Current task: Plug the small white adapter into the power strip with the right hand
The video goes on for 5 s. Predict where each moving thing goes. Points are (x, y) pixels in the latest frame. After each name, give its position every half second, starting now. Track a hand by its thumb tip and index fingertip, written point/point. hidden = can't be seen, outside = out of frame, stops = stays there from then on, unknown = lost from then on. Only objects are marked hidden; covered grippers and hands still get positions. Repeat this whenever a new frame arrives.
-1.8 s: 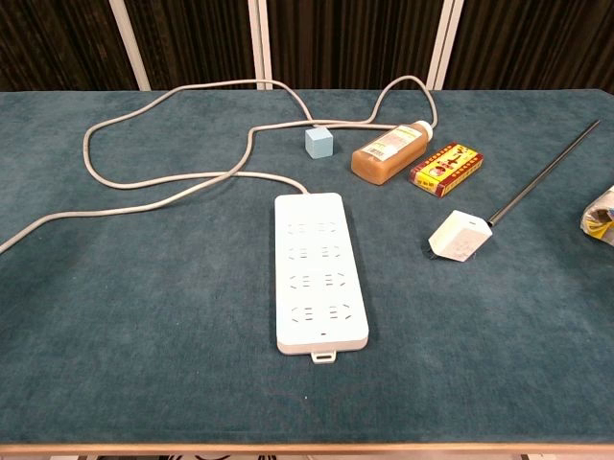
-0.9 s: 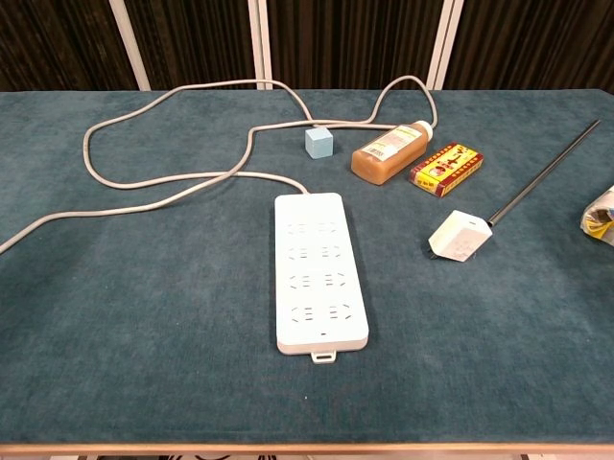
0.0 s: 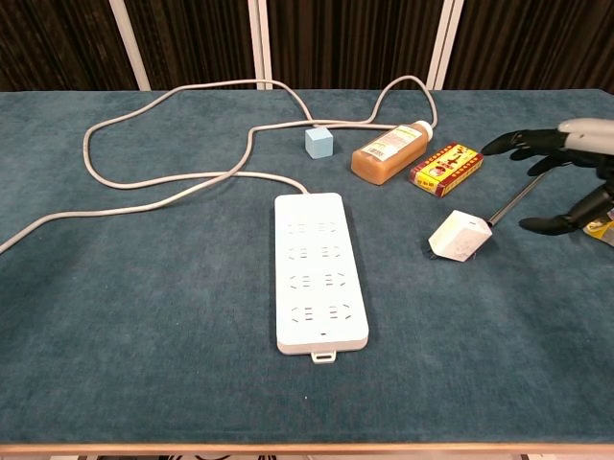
small white adapter: (460, 236) (460, 236) (460, 236) (460, 236) (459, 234) (454, 228) (437, 202) (398, 170) (361, 165) (332, 173) (322, 180)
robot hand: (522, 224)/(484, 151) (472, 237)/(439, 176) (467, 242)/(441, 198) (463, 246)/(442, 215) (462, 244)/(445, 216) (458, 234)/(443, 206) (441, 208)/(424, 179) (400, 176)/(383, 148) (360, 172)/(347, 142) (328, 179)/(321, 148) (320, 190)/(313, 158)

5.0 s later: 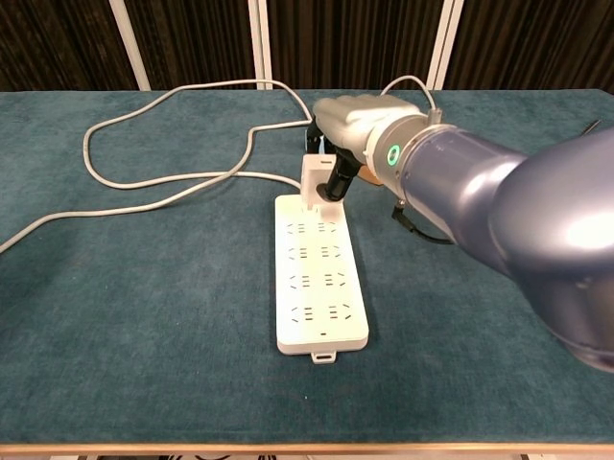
small white adapter: (322, 180) (318, 186) (318, 192) (316, 196) (315, 200) (316, 204) (317, 202) (316, 203) (315, 205) (313, 207) (308, 210)
robot hand: (320, 190)/(313, 158) (315, 195)/(309, 164) (316, 200)/(309, 169) (314, 205)/(307, 174) (313, 209)/(305, 178) (314, 212)/(306, 181) (314, 211)/(307, 179) (315, 212)/(307, 180) (313, 214)/(305, 182) (310, 217)/(302, 184) (306, 221)/(297, 187)

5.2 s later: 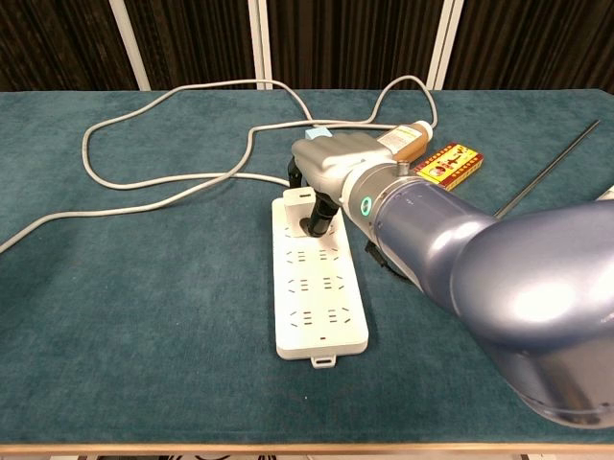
robot hand: (304, 223)/(296, 189) (307, 224)/(298, 190) (305, 225)/(297, 190) (310, 229)/(299, 194) (312, 231)/(299, 194) (316, 224)/(299, 190) (317, 166)/(299, 137) (350, 113)/(335, 92) (391, 108)/(381, 98) (393, 122)/(386, 116) (361, 159)/(354, 153)

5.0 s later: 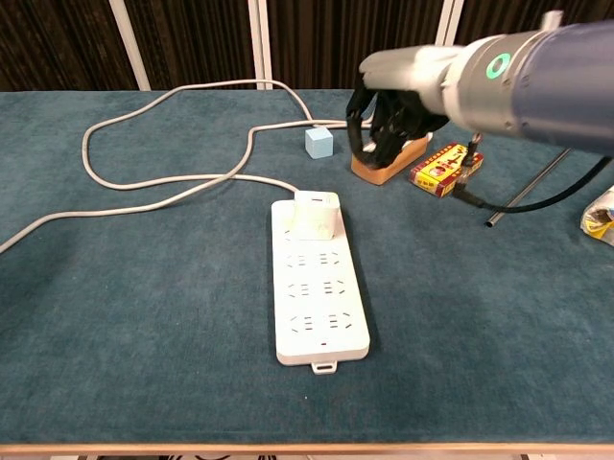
robot hand: (365, 158)/(357, 152) (320, 170)/(313, 167) (297, 190)/(291, 186) (289, 202)/(284, 197) (291, 209)/(286, 203) (287, 210)/(281, 204) (287, 212)/(281, 207) (289, 212)/(283, 207) (291, 152)/(285, 148) (405, 49)/(391, 30) outside

